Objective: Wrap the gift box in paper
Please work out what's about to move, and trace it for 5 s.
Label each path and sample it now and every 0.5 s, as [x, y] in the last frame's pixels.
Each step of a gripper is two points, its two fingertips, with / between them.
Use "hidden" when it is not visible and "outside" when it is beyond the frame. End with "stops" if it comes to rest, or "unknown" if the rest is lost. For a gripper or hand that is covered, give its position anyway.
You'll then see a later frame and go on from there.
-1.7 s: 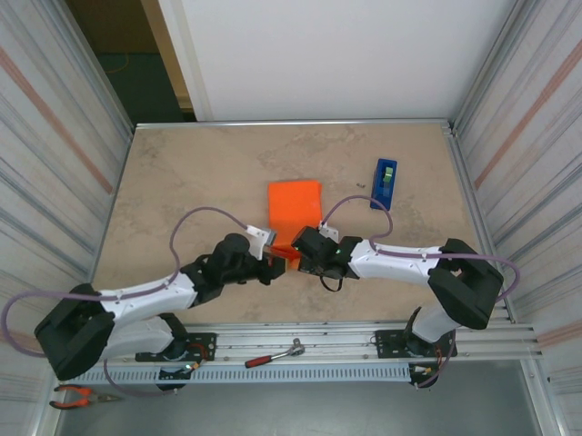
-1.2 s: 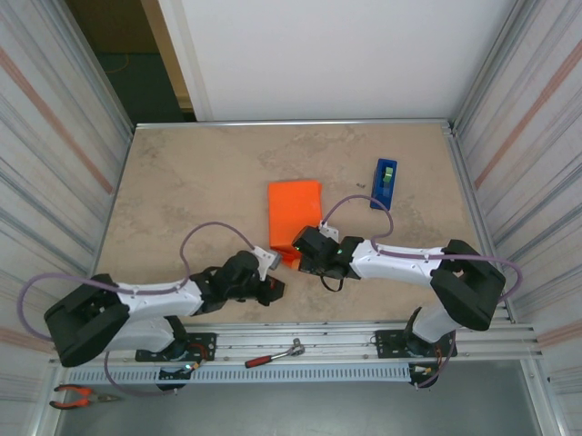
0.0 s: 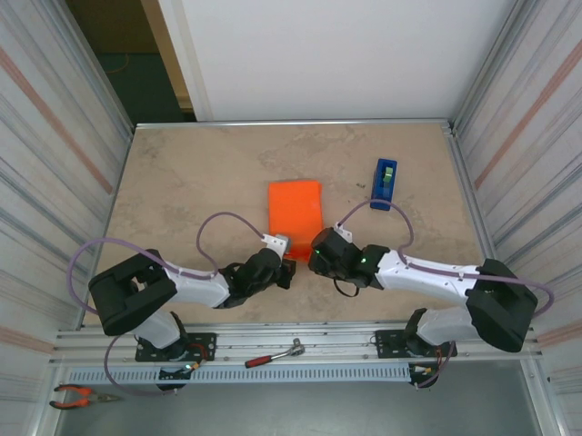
robot's left gripper: [294, 261]/[295, 261] [295, 258]/[295, 258] [292, 255]/[293, 255] [268, 235]/[290, 251] [279, 230]/[293, 260] [288, 224]/[298, 254] [290, 227]/[298, 255] [292, 228]/[298, 247] [292, 226]/[298, 244] stops
robot's right gripper: [314, 260]/[323, 262] [307, 270]/[307, 270] [312, 254]/[312, 254] [314, 251]/[314, 251] [314, 250]/[314, 250] [315, 248]/[315, 248] [315, 247]/[315, 247] [315, 247]/[315, 247] [318, 241]/[318, 241] [375, 205]/[383, 213] [393, 177]/[399, 187]

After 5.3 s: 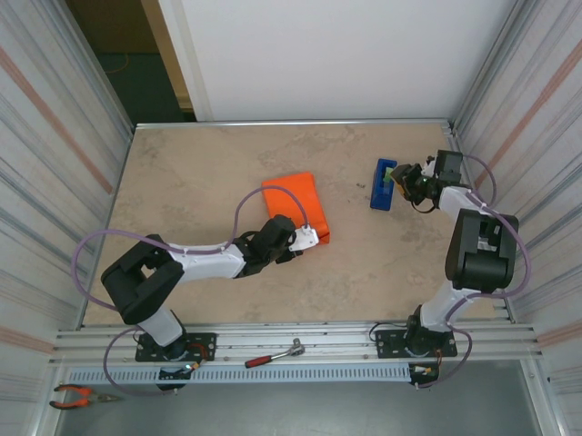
robot's right gripper: [392, 174]/[396, 183] [390, 179]/[393, 186] [389, 179]/[392, 185] [387, 182]/[389, 187] [387, 186]/[387, 186] [388, 186]/[388, 186] [390, 181]/[390, 181] [386, 197]/[386, 197] [386, 204]/[386, 204] [383, 207]/[383, 207] [379, 207]/[379, 207]

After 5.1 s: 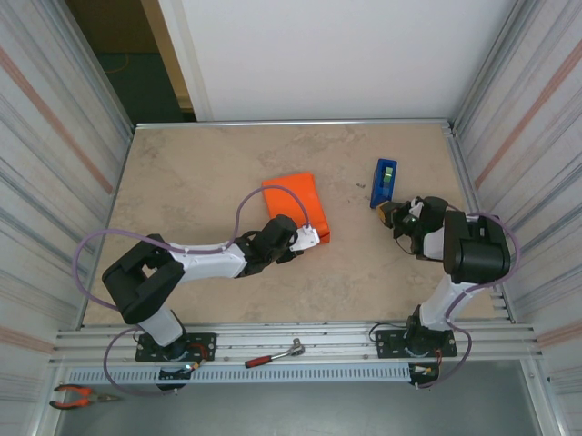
strip of clear tape: [379, 202] [379, 202] [378, 202] [377, 202] [380, 203] [375, 202] [379, 204] [383, 204] [384, 206] [388, 213] [378, 203]
robot's right gripper: [378, 206]/[378, 206] [376, 205]/[376, 205] [375, 207]/[375, 207] [375, 207]/[375, 207] [379, 210]/[379, 210] [369, 209]/[369, 209] [379, 214]/[379, 214] [382, 215]/[382, 215] [382, 216]/[382, 216] [390, 223]/[390, 223] [381, 212]/[381, 212]

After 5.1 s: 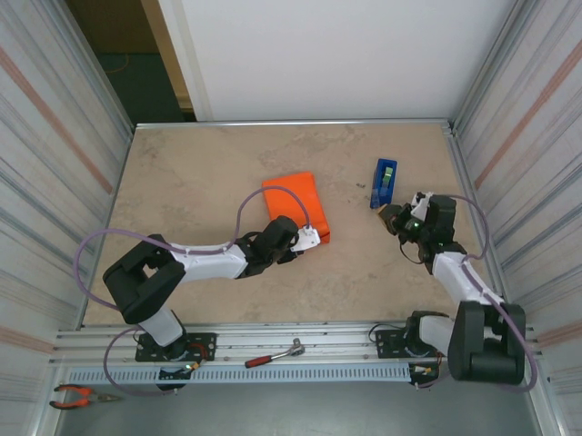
strip of clear tape: [376, 200] [351, 216] [332, 226] [320, 233] [315, 236] stops
robot's right gripper: [378, 210]/[378, 210] [355, 224]/[355, 224] [332, 237]/[332, 237] [322, 239]/[322, 239] [315, 243]/[315, 243] [313, 244]/[313, 244] [312, 243]/[312, 243] [310, 242]/[310, 242] stops

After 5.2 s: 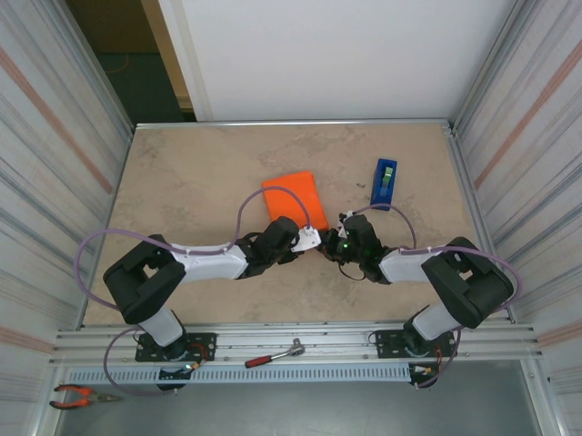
robot's right gripper: [310, 238]/[313, 241] [319, 239]/[322, 242] [318, 245]/[318, 245] [309, 238]/[309, 238] [311, 233]/[311, 233] [312, 232]/[312, 232] [315, 244]/[315, 244] [306, 241]/[306, 241] [311, 248]/[311, 248] [312, 242]/[312, 242] [306, 252]/[306, 252]

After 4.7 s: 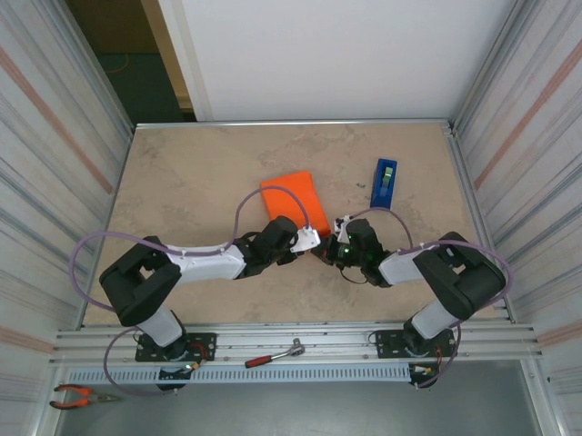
robot's left gripper: [295, 229]/[300, 243] [294, 229]/[299, 243] [290, 229]/[296, 242] [286, 219]/[293, 232] [270, 202]/[280, 214] [269, 204]/[279, 216] [253, 192]/[268, 204] [247, 190]/[264, 200] [247, 190]/[263, 200] [247, 190]/[263, 200] [242, 181]/[262, 189]
robot's right gripper: [308, 247]/[308, 247] [304, 248]/[304, 248] [309, 250]/[309, 250] [310, 235]/[310, 235] [307, 225]/[307, 225] [306, 222]/[306, 222] [311, 224]/[311, 224] [305, 227]/[305, 227] [303, 224]/[303, 224] [302, 214]/[302, 214] [304, 210]/[304, 210]

